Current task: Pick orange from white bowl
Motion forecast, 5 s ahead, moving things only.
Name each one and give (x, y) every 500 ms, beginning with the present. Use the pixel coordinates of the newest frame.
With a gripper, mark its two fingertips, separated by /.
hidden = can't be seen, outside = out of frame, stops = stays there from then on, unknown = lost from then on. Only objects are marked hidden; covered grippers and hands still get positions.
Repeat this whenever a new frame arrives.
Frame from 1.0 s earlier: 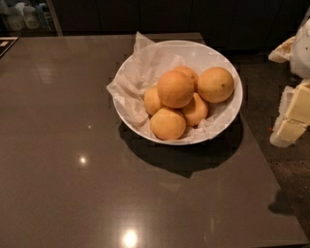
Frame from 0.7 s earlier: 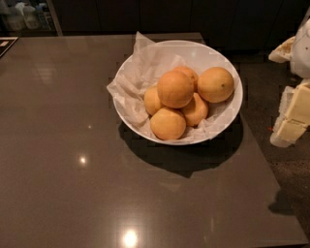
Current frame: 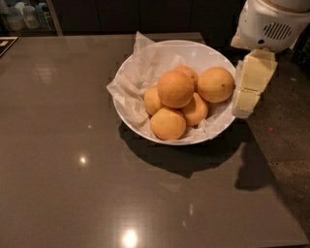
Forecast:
orange: (175, 89) (175, 89) (175, 89) (175, 89) (175, 89) (175, 89) (175, 89) (175, 89) (175, 89) (175, 88) (177, 80)
white gripper with cream fingers: (240, 115)/(233, 45) (226, 110)/(223, 41) (205, 107)/(205, 39) (186, 106)/(190, 39) (178, 107)/(185, 41) (171, 107)/(179, 43) (169, 109)/(178, 46) (171, 111)/(179, 50) (174, 105)/(178, 72) (173, 103)/(177, 72) (177, 98)/(181, 63)

